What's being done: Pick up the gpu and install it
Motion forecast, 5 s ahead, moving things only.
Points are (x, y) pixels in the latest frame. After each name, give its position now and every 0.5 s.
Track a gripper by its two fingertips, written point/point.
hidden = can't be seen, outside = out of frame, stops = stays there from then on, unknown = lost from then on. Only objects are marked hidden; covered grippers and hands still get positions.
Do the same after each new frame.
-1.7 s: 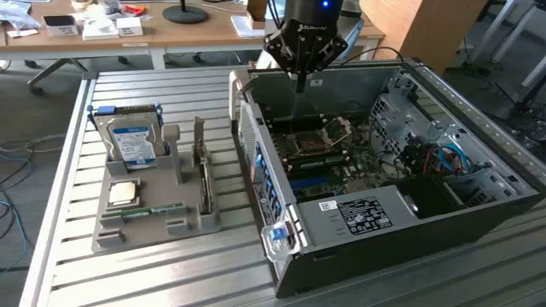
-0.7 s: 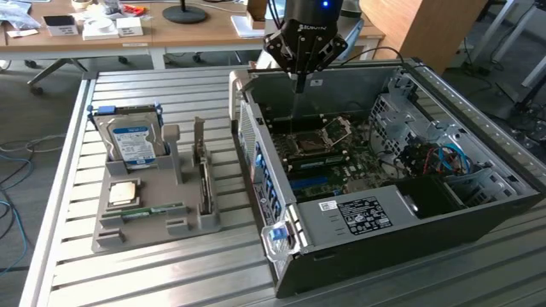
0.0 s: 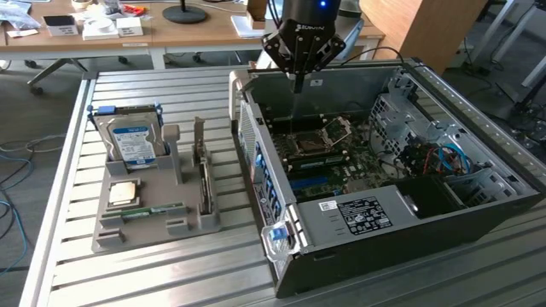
gripper: (295, 89)/(295, 89) (292, 90)/(291, 90) (288, 90)/(288, 90) (284, 90)/(284, 90) (281, 91)/(280, 91) (275, 91)/(275, 91) (269, 92)/(268, 92) (260, 92)/(259, 92) (250, 93)/(250, 93) (241, 94)/(241, 94) (233, 95)/(232, 95)

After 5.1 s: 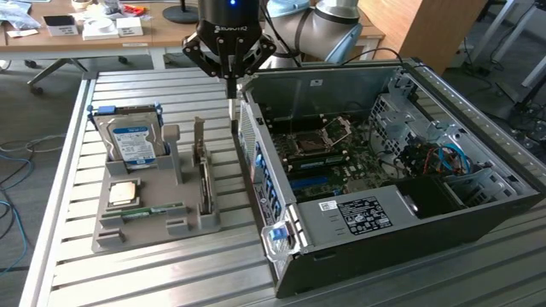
gripper: (231, 95)/(231, 95) (224, 95)/(223, 95) (216, 96)/(216, 96) (210, 97)/(210, 97) (204, 97)/(204, 97) (199, 98)/(198, 98) (197, 98)/(197, 98) (197, 98)/(197, 98) (198, 102)/(197, 102) (198, 107)/(198, 107) (199, 109)/(198, 109)

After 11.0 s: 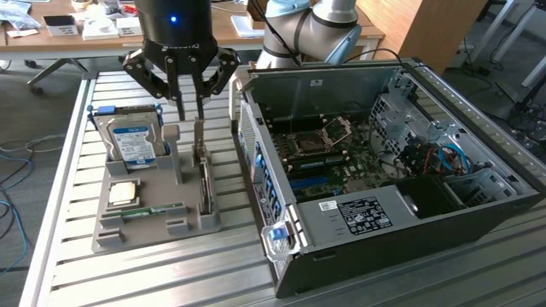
gripper: (199, 115)/(185, 116) (201, 115)/(183, 116) (201, 115)/(183, 117) (202, 120)/(183, 121) (202, 124)/(184, 125) (202, 125)/(184, 126) (202, 126)/(184, 127) (203, 128)/(185, 130) (203, 131)/(185, 132) stops

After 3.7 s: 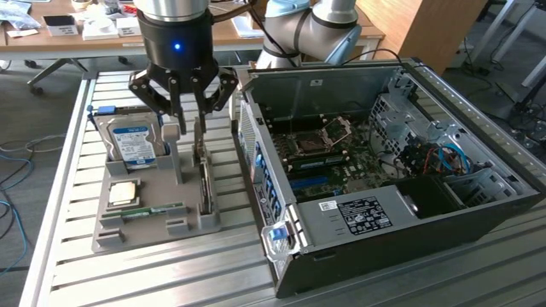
gripper: (203, 129)/(185, 131) (203, 132)/(185, 133) (203, 133)/(185, 134) (203, 136)/(186, 137) (204, 140)/(186, 141) (204, 144)/(187, 145) (204, 144)/(187, 146) (204, 145)/(187, 147) (205, 148)/(188, 149) (205, 151)/(189, 153) (205, 153)/(189, 154)

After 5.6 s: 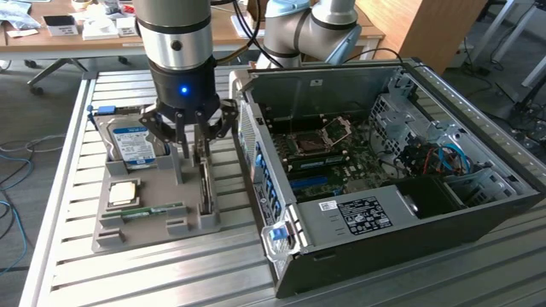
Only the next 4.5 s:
gripper: (206, 153)/(189, 154) (209, 152)/(185, 155) (210, 156)/(185, 158) (210, 159)/(186, 161) (212, 159)/(188, 162) (213, 162)/(190, 165) (214, 165)/(191, 168) (215, 167)/(192, 170) stops

